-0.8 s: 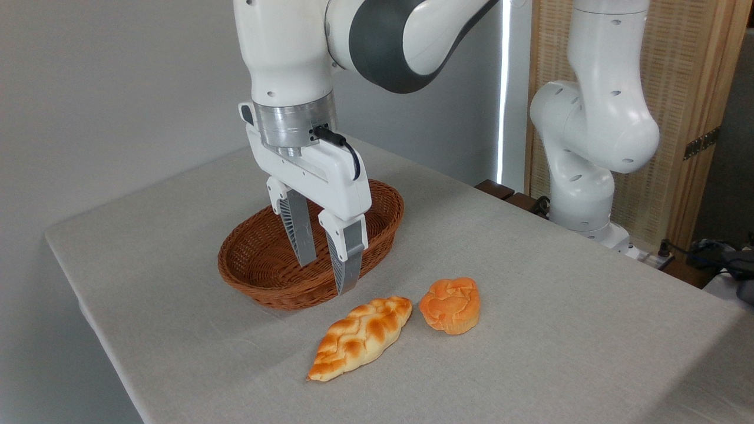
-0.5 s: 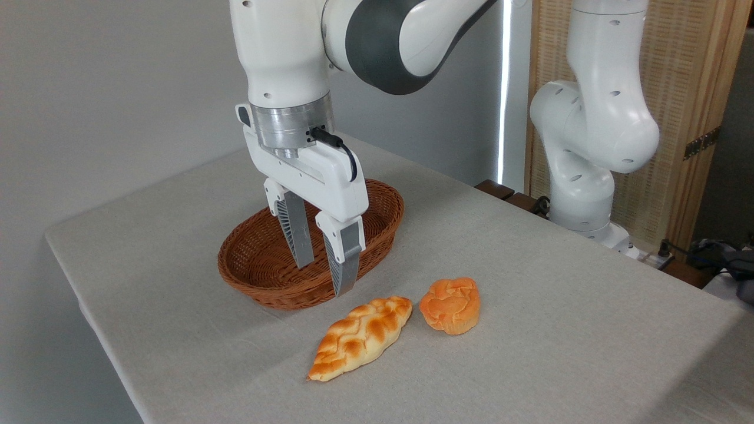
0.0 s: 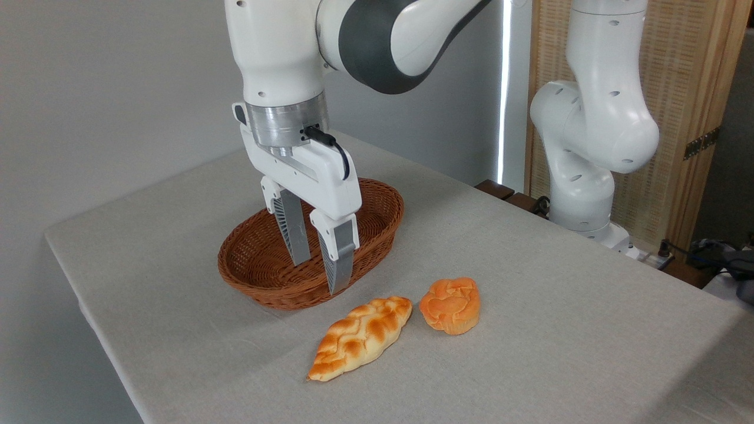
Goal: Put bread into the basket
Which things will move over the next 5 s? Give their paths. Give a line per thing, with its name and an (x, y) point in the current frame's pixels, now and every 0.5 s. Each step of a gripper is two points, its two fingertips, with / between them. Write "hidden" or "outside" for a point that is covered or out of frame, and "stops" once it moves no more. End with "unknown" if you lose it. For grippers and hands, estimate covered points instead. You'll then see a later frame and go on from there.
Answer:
white gripper with gray fingers: (297, 265)/(332, 294) (276, 249)/(310, 279) (290, 253)/(323, 283) (303, 258)/(337, 287) (319, 270)/(352, 299) (339, 314)/(373, 343) (343, 324)/(377, 354) (343, 326)/(377, 357) (344, 327)/(375, 356) (346, 329)/(372, 353) (348, 329)/(364, 344)

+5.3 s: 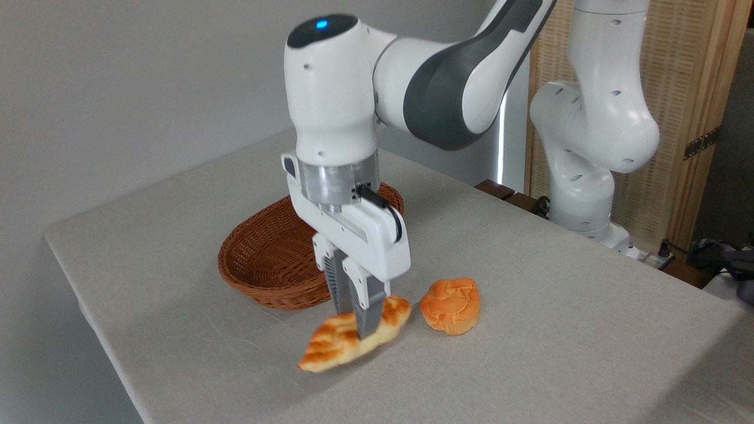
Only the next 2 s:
long braided bread: (355, 333) (311, 258) (310, 260) stops
white gripper with gray fingers: (344, 324)/(362, 339) (302, 249)/(319, 264) (298, 244)/(322, 263) (295, 240)/(325, 263) (292, 237)/(328, 263)

